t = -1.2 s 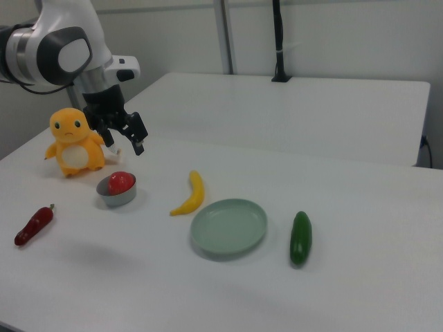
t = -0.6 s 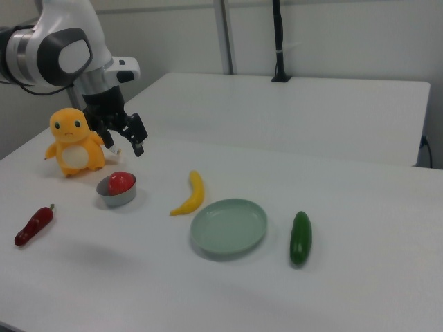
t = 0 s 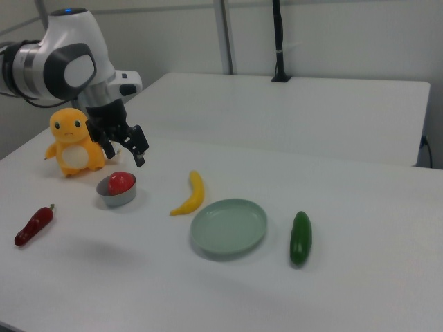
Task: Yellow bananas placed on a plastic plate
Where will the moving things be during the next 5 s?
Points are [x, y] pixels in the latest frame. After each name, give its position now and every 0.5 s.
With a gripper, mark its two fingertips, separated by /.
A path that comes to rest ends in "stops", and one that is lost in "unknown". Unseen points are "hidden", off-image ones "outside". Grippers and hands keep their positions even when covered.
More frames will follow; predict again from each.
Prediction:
yellow banana: [194, 196] [194, 196] [194, 196] [194, 196] [195, 192] [196, 188] [204, 195] [215, 205] [226, 214] [227, 217] [227, 220]
gripper: [141, 164]/[114, 157] [166, 165]/[140, 158] [189, 177]/[164, 174] [208, 192]/[184, 190] [201, 202]/[189, 202] [203, 199]/[194, 199] [216, 174]/[207, 173] [226, 187]/[217, 186] [235, 214]/[224, 212] [238, 216]/[212, 212] [205, 184]/[178, 180]

